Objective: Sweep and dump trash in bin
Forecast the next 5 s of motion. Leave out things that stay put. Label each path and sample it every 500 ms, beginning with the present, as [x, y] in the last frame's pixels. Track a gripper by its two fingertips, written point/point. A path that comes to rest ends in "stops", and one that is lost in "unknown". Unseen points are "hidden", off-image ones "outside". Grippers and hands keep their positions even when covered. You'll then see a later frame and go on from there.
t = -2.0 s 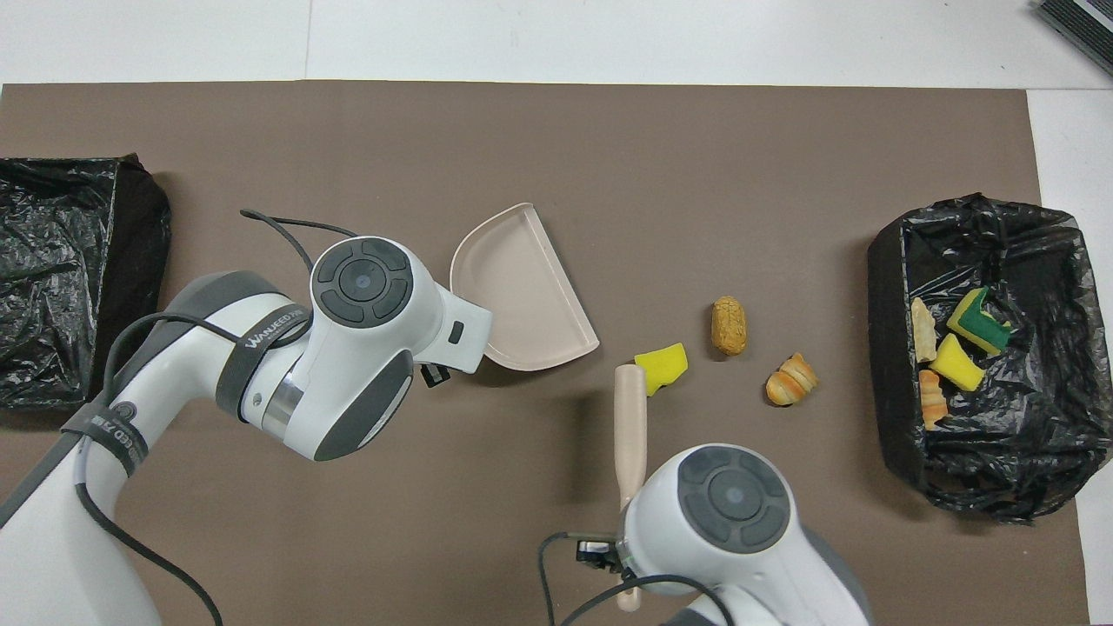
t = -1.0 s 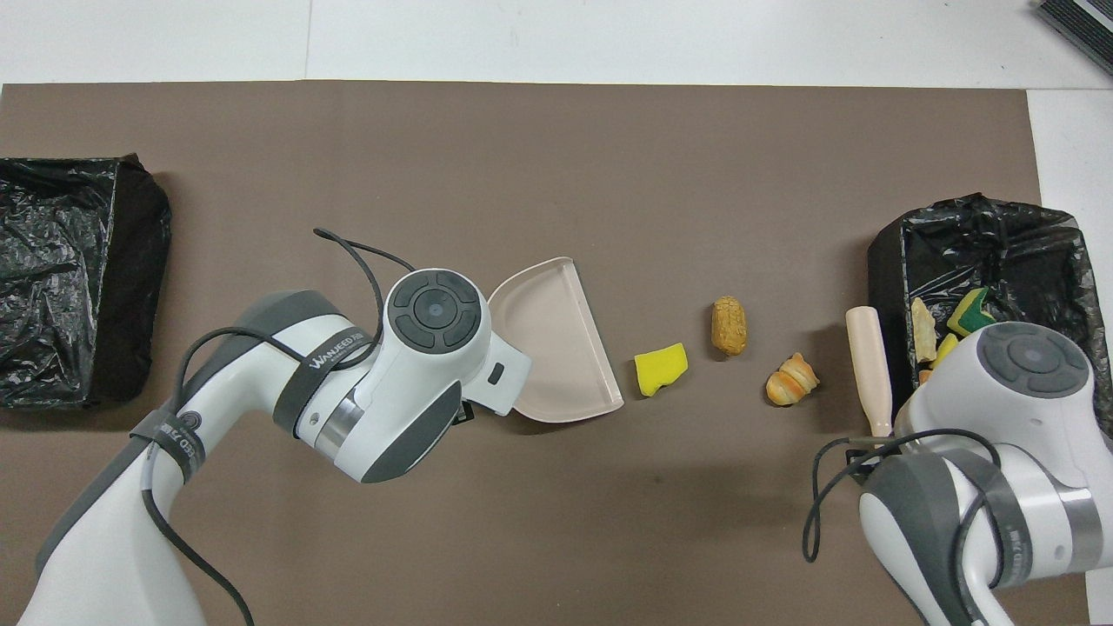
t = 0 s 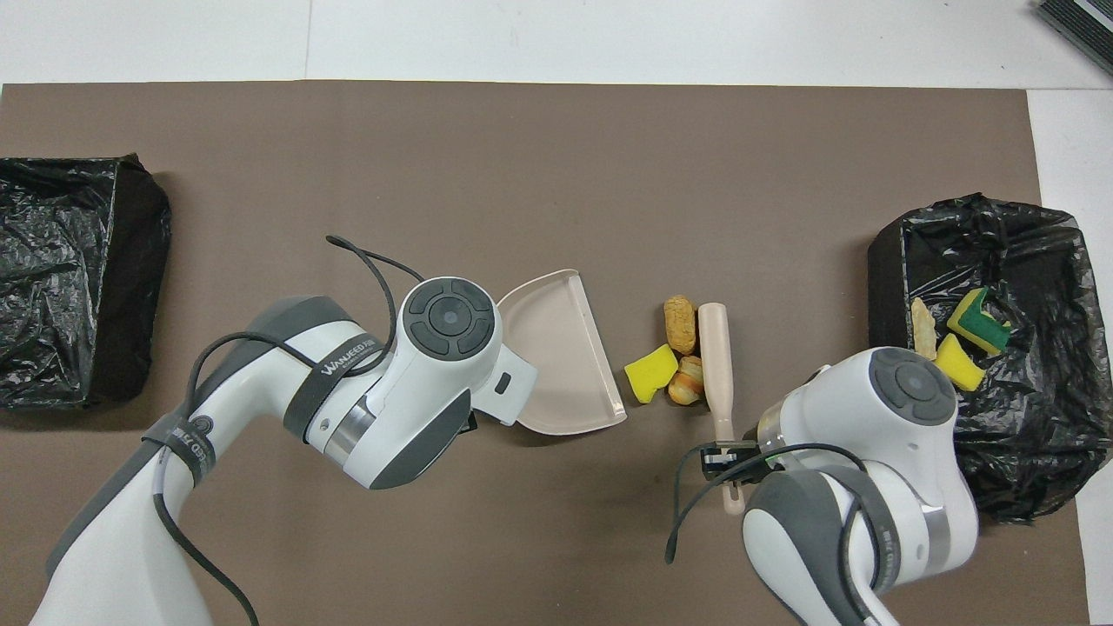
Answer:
beige dustpan: [546, 360] [546, 360] [546, 360] [539, 361] [536, 362] [534, 362] [524, 366] [454, 336] [330, 304] [141, 259] [33, 255]
beige hand brush: [722, 403] [632, 393] [606, 380] [674, 404] [667, 412] [584, 389] [596, 392] [642, 419] [576, 450] [537, 464] [533, 467]
yellow sponge piece: [650, 372] [584, 386] [563, 386] [556, 388] [553, 389] [529, 399] [512, 401] [440, 368] [320, 343] [155, 304] hidden
brown toy bread roll: [680, 323] [600, 317] [582, 308] [595, 312] [606, 315] [535, 321] [521, 325] [458, 291] [339, 257] [158, 207] hidden
striped toy croissant: [687, 379] [638, 381] [635, 379] [633, 379] [620, 378] [553, 370] [538, 374] [474, 345] [360, 316] [187, 270] [41, 271]
robot's left gripper: [451, 396]/[445, 374] [450, 397]/[444, 376] [450, 397]/[444, 376] [442, 393]/[437, 371] [438, 392]/[434, 370] [436, 392]/[432, 370] [428, 388]/[425, 366] [350, 349]/[349, 325] [209, 322]/[209, 296] [6, 296]/[1, 268] outside
robot's right gripper: [734, 478]/[716, 477] [634, 470]/[617, 469] [600, 458]/[582, 456] [745, 488]/[724, 489] [683, 482]/[664, 484] [583, 465]/[565, 465] [599, 470]/[580, 471] [667, 505]/[646, 505] [582, 532]/[561, 531] [543, 541]/[523, 540] [538, 544]/[520, 544]

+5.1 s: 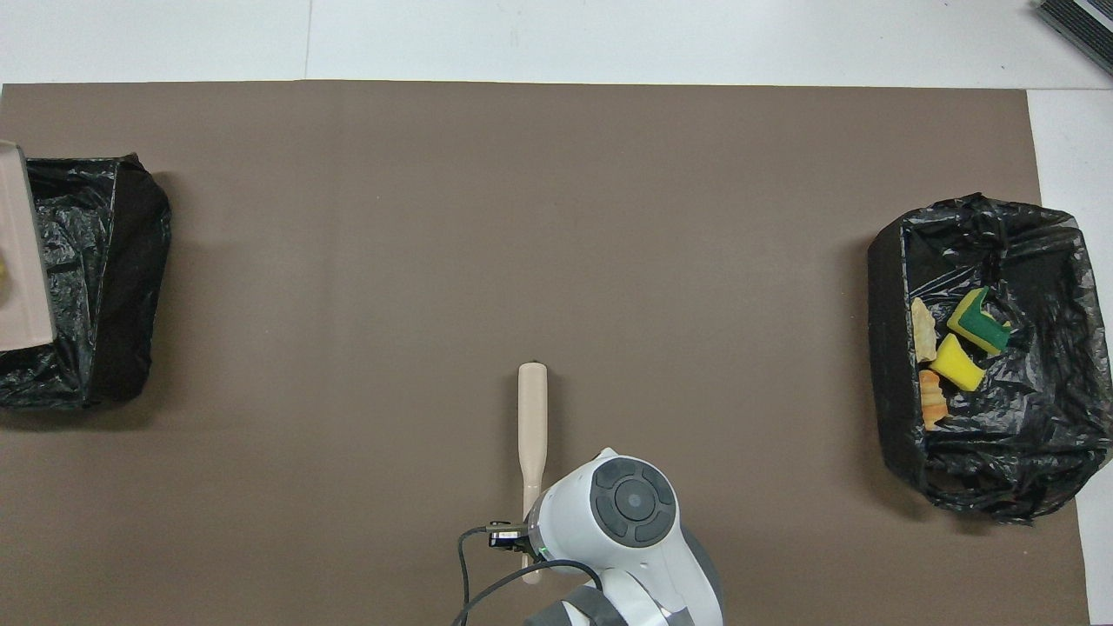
beige dustpan: [3, 254] [2, 261] hidden hidden [52, 261] [182, 250] [360, 229] [460, 206] [517, 207] [541, 218] [543, 219]
striped toy croissant: [0, 271] hidden [80, 290] [80, 290] hidden hidden hidden hidden [80, 290] stops
robot's left gripper: outside outside outside outside outside [43, 271]/[40, 244] [281, 297]/[265, 278] [429, 300]/[407, 291] [515, 278]/[493, 277] [535, 292]/[512, 289] [516, 290]/[451, 284]
robot's right gripper: [539, 544]/[520, 543] [583, 500]/[518, 497] [648, 435]/[582, 430] [803, 367]/[727, 354] [1012, 309]/[924, 296] [1075, 325]/[980, 314] [1102, 323]/[1006, 315] [1105, 332]/[1008, 328] outside/[1021, 336] stops

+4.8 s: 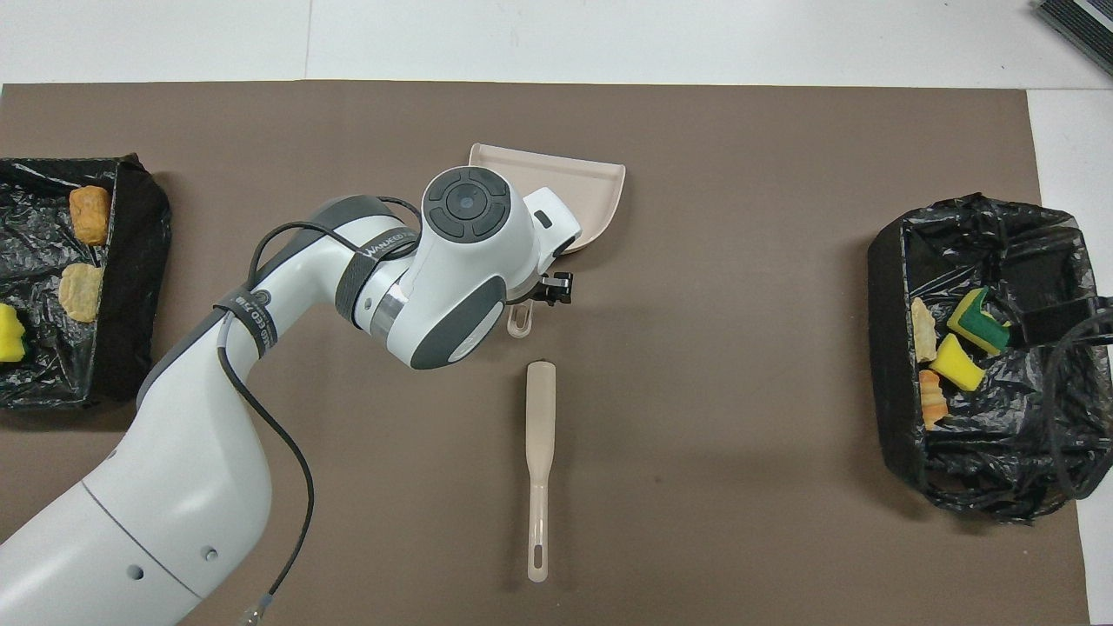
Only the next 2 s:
robot's left gripper: [546, 295]/[497, 290] [432, 287]/[360, 284] [278, 285]/[191, 272] [166, 292]/[69, 274] [149, 296]/[49, 276]

